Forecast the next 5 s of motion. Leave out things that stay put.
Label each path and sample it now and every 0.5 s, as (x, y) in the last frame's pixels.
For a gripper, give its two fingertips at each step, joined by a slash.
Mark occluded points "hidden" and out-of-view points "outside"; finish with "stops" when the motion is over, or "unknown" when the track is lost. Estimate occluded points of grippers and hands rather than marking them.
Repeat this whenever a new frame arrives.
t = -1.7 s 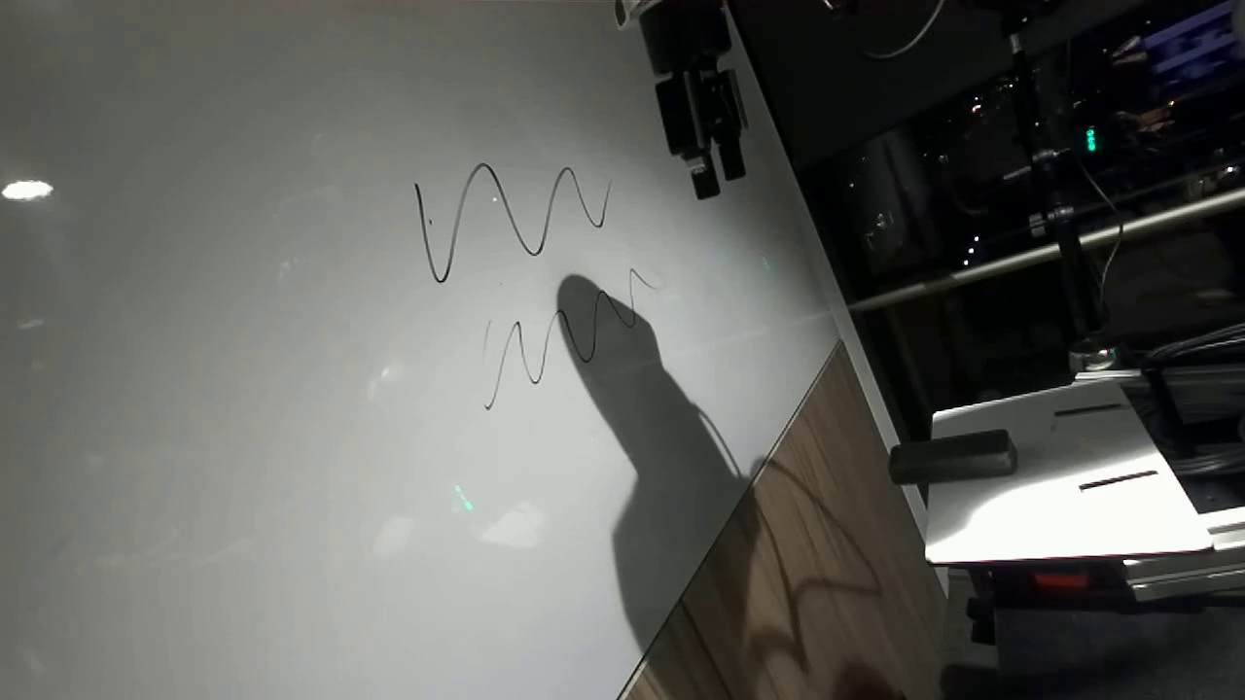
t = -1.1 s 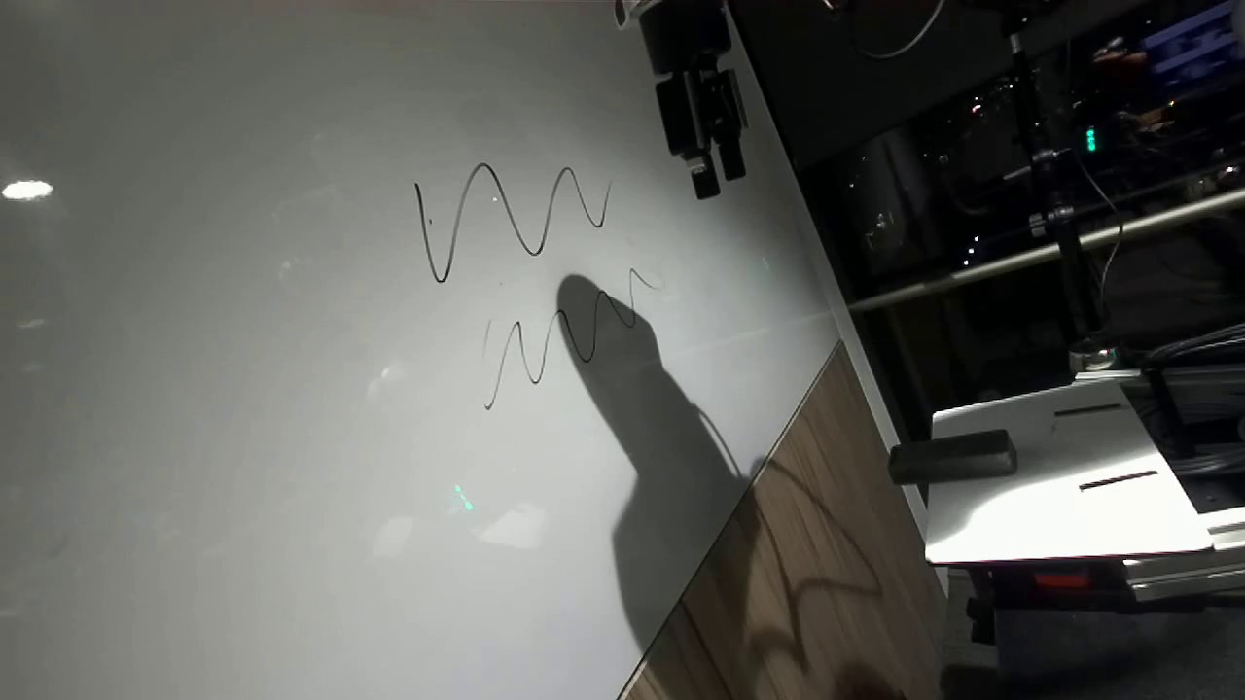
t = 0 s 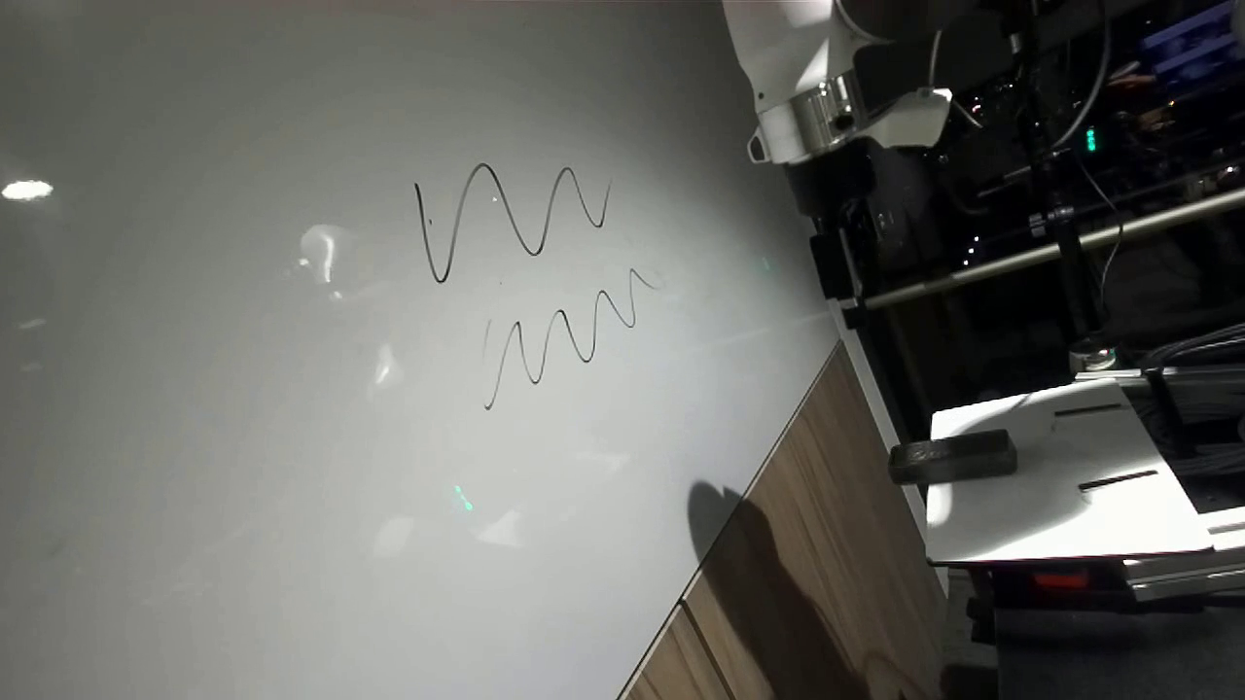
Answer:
black whiteboard eraser: (953, 457) (953, 457) (953, 457) (953, 457) (953, 457) (953, 456) (943, 450) (850, 400) (690, 305) (513, 193) (424, 187)
gripper: (869, 288)/(857, 324) (877, 342)/(865, 381) (907, 368)/(897, 408) (924, 406)/(918, 448) (933, 418)/(935, 462) (940, 430)/(942, 471) (942, 435)/(941, 460) (858, 406)/(852, 428) (699, 292)/(681, 305) (520, 170)/(485, 178) (444, 169)/(403, 185)

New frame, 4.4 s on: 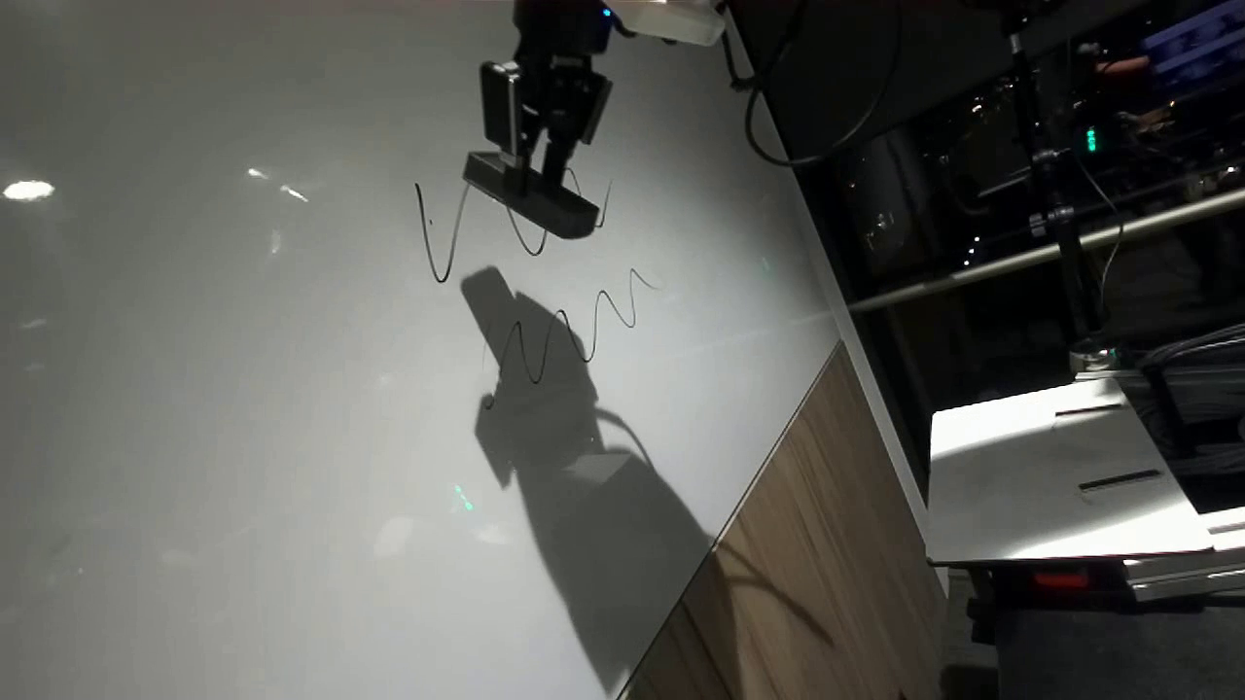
black whiteboard eraser: (531, 194) (442, 188) (424, 225) (426, 264) (435, 270) (462, 276) (514, 280) (549, 278) (576, 272) (598, 260) (619, 249)
gripper: (547, 185)/(514, 193) (453, 162)/(414, 176) (432, 211)/(388, 233) (448, 245)/(410, 270) (453, 252)/(417, 277) (476, 254)/(443, 279) (529, 263)/(502, 287) (562, 263)/(538, 287) (592, 261)/(570, 285) (616, 259)/(599, 283) (631, 247)/(618, 265)

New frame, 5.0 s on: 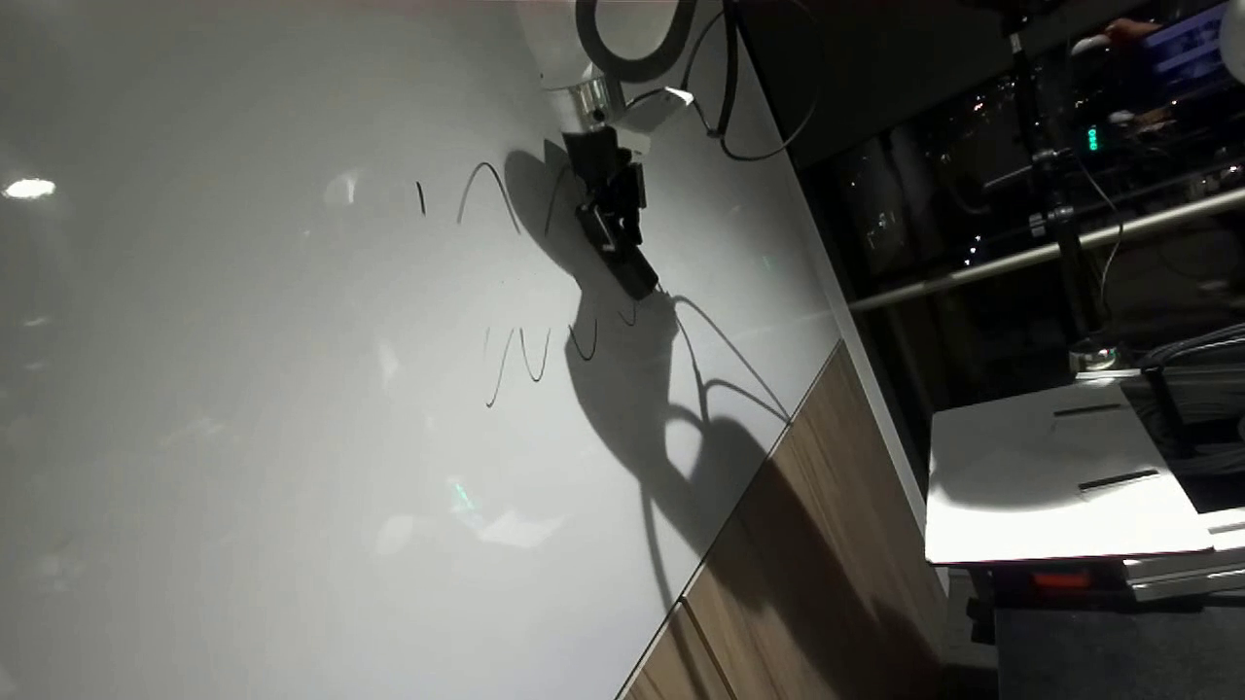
black whiteboard eraser: (619, 249) (599, 142) (589, 131) (602, 176) (581, 177) (551, 164) (552, 166) (588, 177) (605, 181) (577, 192) (521, 203)
gripper: (631, 247)/(618, 265) (615, 142)/(600, 150) (601, 128)/(585, 132) (617, 191)/(603, 199) (606, 167)/(590, 176) (567, 165)/(548, 174) (565, 167)/(545, 176) (610, 178)/(593, 189) (620, 183)/(603, 194) (613, 185)/(596, 196) (497, 232)/(469, 244)

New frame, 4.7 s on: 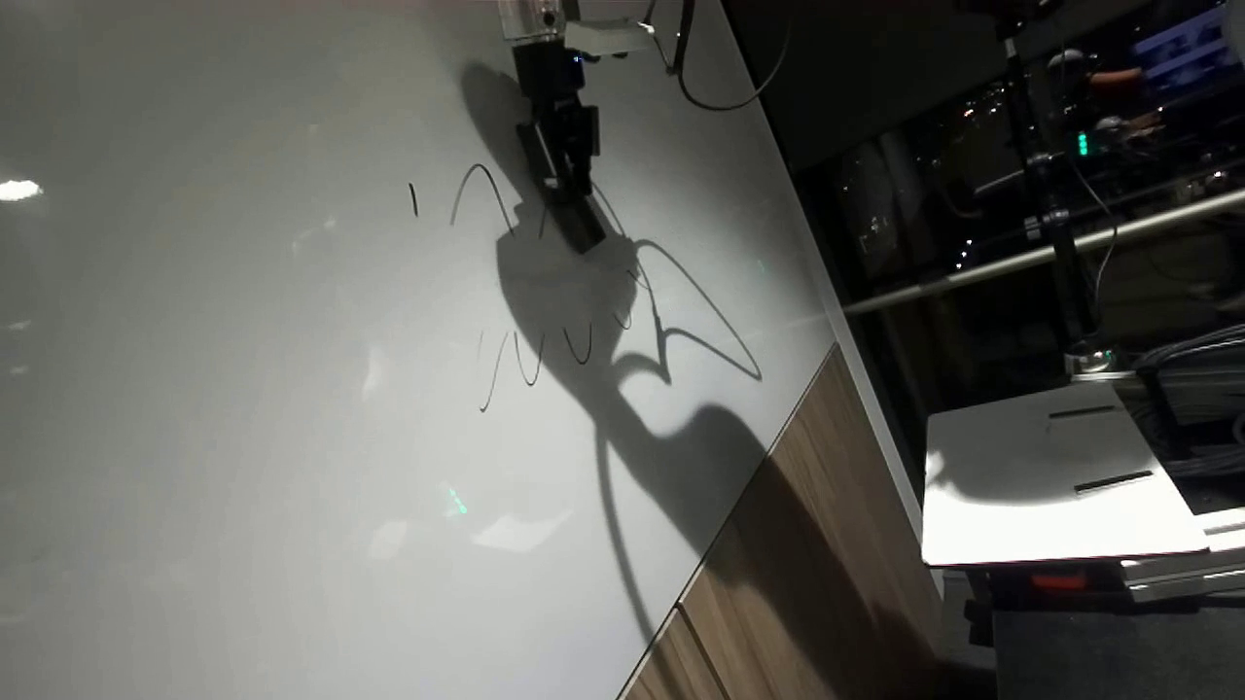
black whiteboard eraser: (564, 196) (499, 207) (434, 217) (405, 205) (477, 171) (498, 178) (498, 198) (500, 204) (560, 224) (627, 245) (657, 258)
gripper: (585, 196)/(566, 207) (458, 252)/(425, 267) (431, 267)/(398, 288) (438, 198)/(407, 216) (513, 174)/(488, 191) (538, 179)/(515, 196) (530, 192)/(506, 213) (528, 193)/(504, 217) (586, 211)/(566, 233) (651, 233)/(635, 252) (677, 254)/(662, 271)

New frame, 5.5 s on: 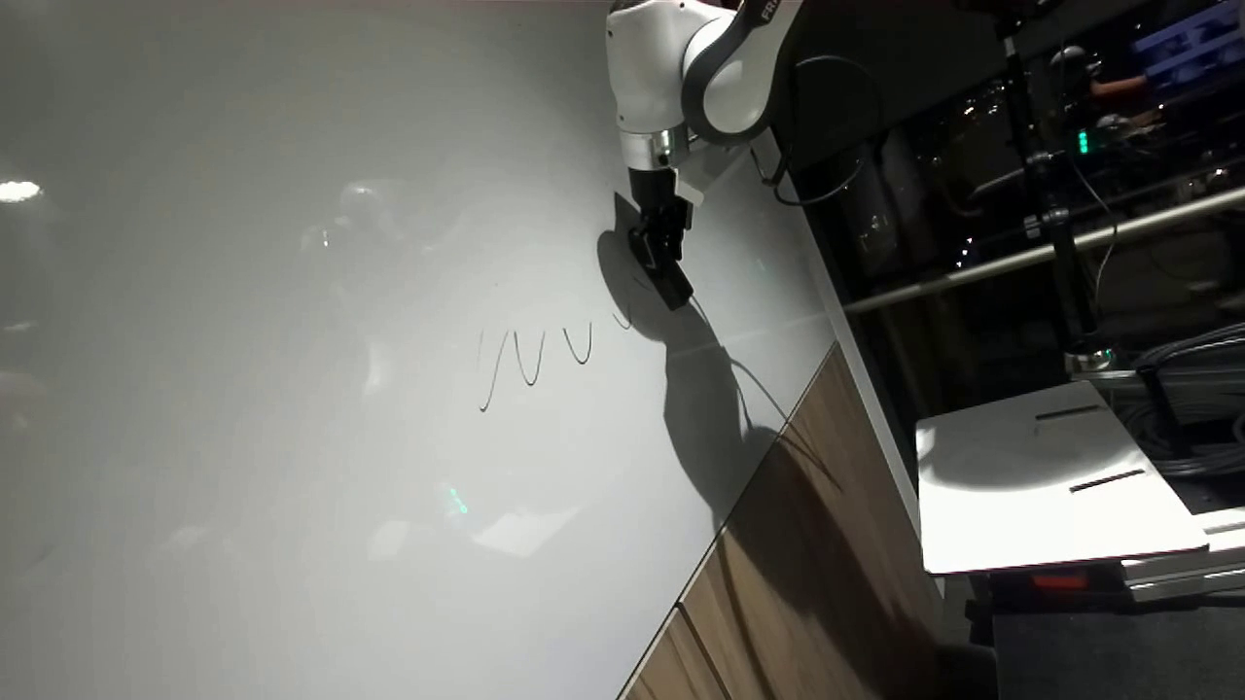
black whiteboard eraser: (659, 268) (618, 304) (547, 334) (515, 360) (484, 386) (465, 403) (492, 384) (539, 350) (593, 327) (661, 316) (754, 327)
gripper: (673, 261)/(659, 278) (631, 295)/(613, 314) (563, 319)/(539, 340) (467, 344)/(432, 368) (476, 395)/(443, 428) (486, 384)/(458, 414) (511, 365)/(486, 394) (559, 331)/(537, 356) (610, 310)/(592, 334) (671, 301)/(659, 322) (741, 313)/(736, 334)

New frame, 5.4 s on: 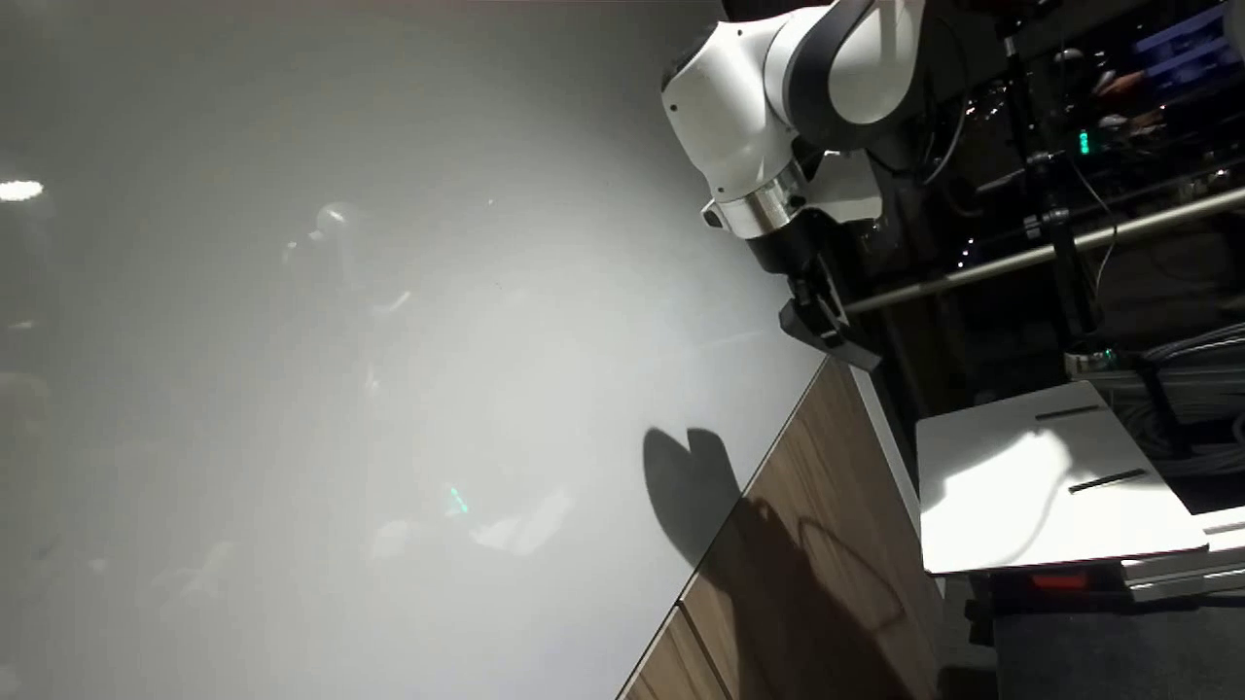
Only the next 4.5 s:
black whiteboard eraser: (831, 336) (898, 352) (920, 387) (936, 416) (941, 430) (942, 439) (942, 450) (934, 473) stops
gripper: (830, 317)/(834, 342) (897, 326)/(906, 352) (915, 359)/(923, 387) (936, 390)/(943, 421) (930, 404)/(933, 434) (934, 416)/(937, 447) (946, 423)/(950, 454) (940, 412)/(947, 464) (928, 417)/(937, 469) (888, 421)/(913, 455)

